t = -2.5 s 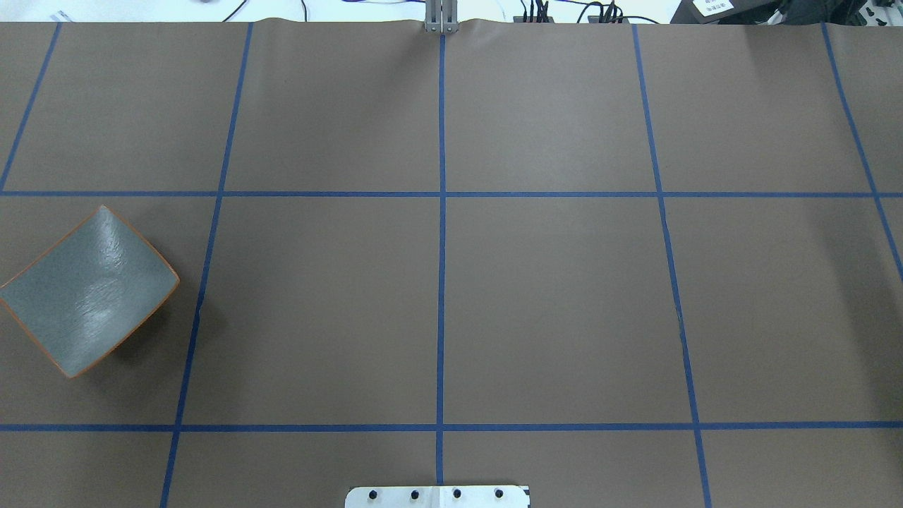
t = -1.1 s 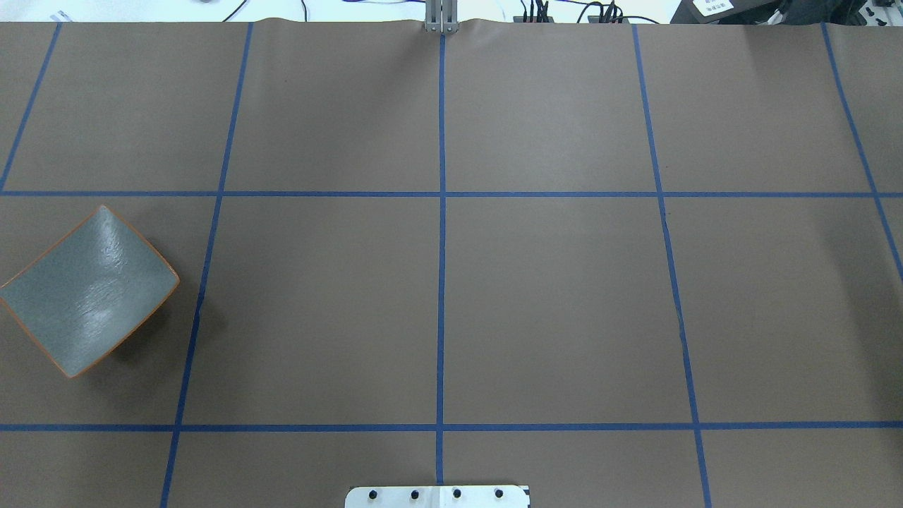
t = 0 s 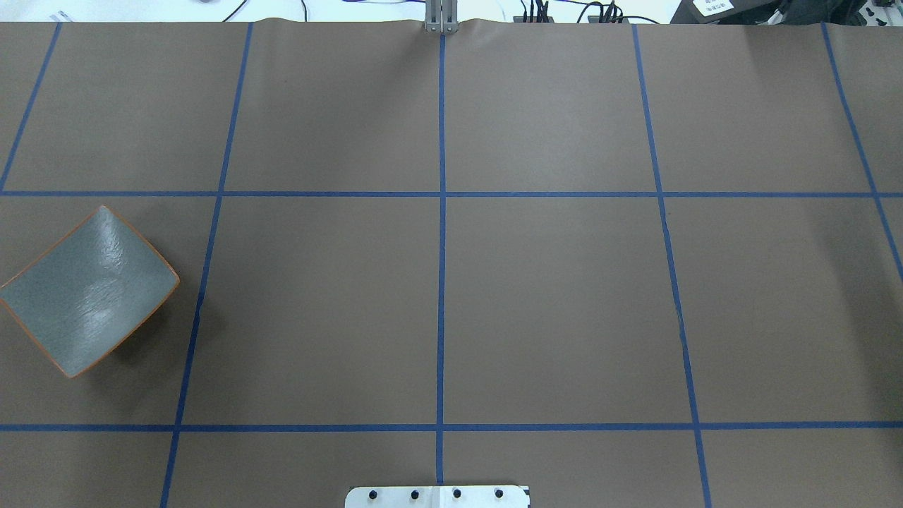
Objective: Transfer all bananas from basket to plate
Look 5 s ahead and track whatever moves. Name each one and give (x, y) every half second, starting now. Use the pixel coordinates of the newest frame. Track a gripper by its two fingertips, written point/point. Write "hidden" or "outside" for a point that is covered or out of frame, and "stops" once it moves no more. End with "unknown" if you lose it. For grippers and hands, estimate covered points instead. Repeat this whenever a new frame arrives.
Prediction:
bright yellow banana: hidden hidden hidden (848, 173) (714, 159) (521, 157) (422, 162) (334, 171) (323, 175) stops
robot's left gripper: outside outside outside outside outside/(23, 80) (58, 98)/(120, 73) (141, 102)/(204, 78) (177, 105)/(242, 83) (198, 129)/(263, 109) (209, 171)/(271, 148) (232, 183)/(289, 159)
robot's right gripper: outside outside outside (807, 116)/(833, 124) (670, 113)/(691, 127) (552, 118)/(568, 136) (462, 129)/(474, 151) (401, 138)/(409, 161) (376, 140)/(386, 164) (371, 134)/(385, 159) (367, 135)/(384, 160)

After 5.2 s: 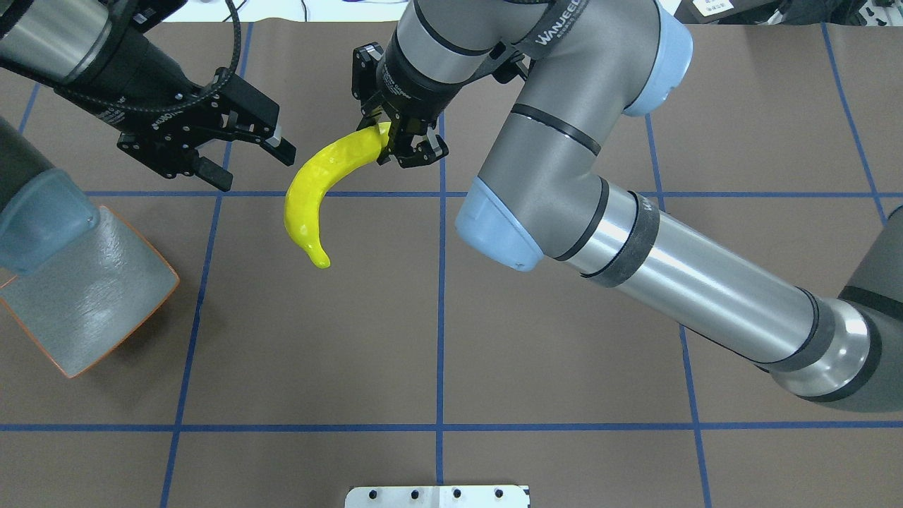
bright yellow banana: (320, 182) (329, 178) (331, 181) (329, 186) (329, 193) (327, 198) (321, 200) (315, 202) (309, 204) (264, 216) (184, 236)
robot's left gripper: (242, 179)/(297, 156) (255, 175)/(307, 153) (268, 185)/(319, 160) (286, 204)/(338, 178) (302, 213)/(345, 191) (309, 215)/(351, 194) (327, 215)/(349, 203) (328, 215)/(350, 203) (325, 215)/(348, 202) (274, 226)/(294, 213) (164, 256)/(181, 243)
robot's right gripper: (365, 132)/(383, 158) (366, 126)/(386, 152) (364, 127)/(384, 153) (356, 127)/(377, 154) (356, 132)/(378, 158) (350, 132)/(373, 160) (348, 132)/(370, 159) (345, 124)/(378, 165) (367, 109)/(417, 173) (481, 83)/(521, 146) (591, 75)/(626, 129)

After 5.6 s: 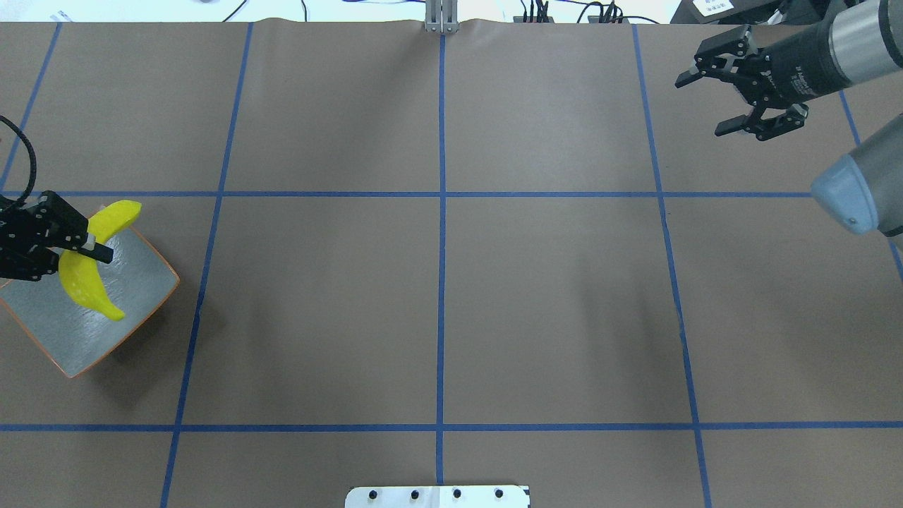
bright yellow banana: (88, 261) (74, 271) (62, 281) (65, 286) (73, 298) (79, 297) (85, 296) (91, 295) stops
robot's left gripper: (98, 272)/(115, 257) (71, 290)/(89, 278) (66, 295)/(83, 285) (67, 295)/(84, 285) (54, 300)/(81, 286) (31, 284)/(65, 265) outside/(31, 225) outside outside stops
robot's right gripper: (675, 85)/(711, 129) (731, 95)/(769, 134) (748, 103)/(787, 140) (751, 105)/(789, 142) (751, 105)/(789, 142) (750, 106)/(789, 142) (765, 105)/(804, 142) (812, 124)/(855, 150) (882, 171)/outside outside outside

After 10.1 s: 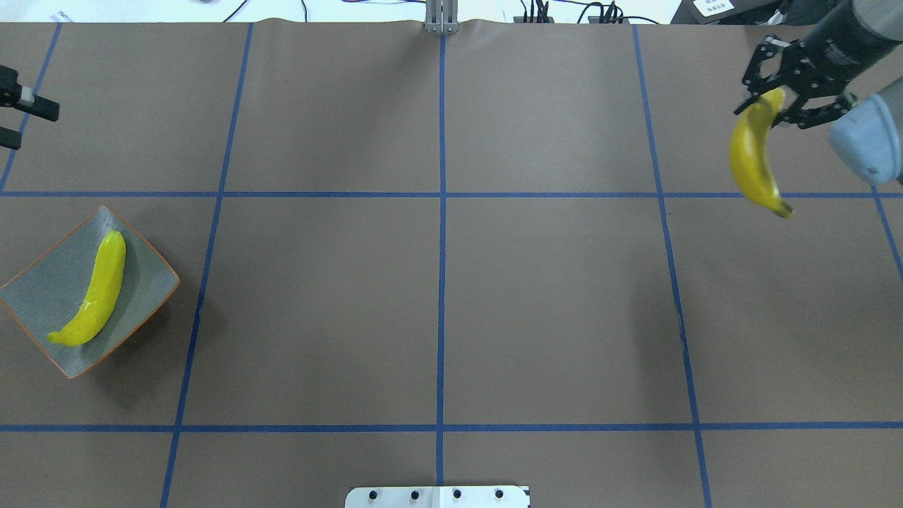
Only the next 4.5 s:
brown-tipped yellow banana: (753, 154) (621, 159) (550, 172) (509, 184) (469, 196) (440, 206) (434, 212) (425, 210) stops
robot's left gripper: (14, 144)/(48, 118) (126, 113)/(165, 88) (215, 116)/(258, 88) (274, 150)/(319, 114) (333, 188)/(380, 156) (362, 208)/(409, 181) (370, 221)/(417, 195) (390, 233)/(439, 206) (399, 234)/(445, 208) (403, 233)/(445, 209)
robot's right gripper: (750, 114)/(772, 130) (619, 118)/(639, 137) (546, 129)/(567, 149) (494, 138)/(514, 161) (465, 144)/(485, 168) (446, 151)/(468, 176) (436, 158)/(459, 183) (424, 152)/(447, 179) (420, 146)/(442, 174) (426, 143)/(448, 172)

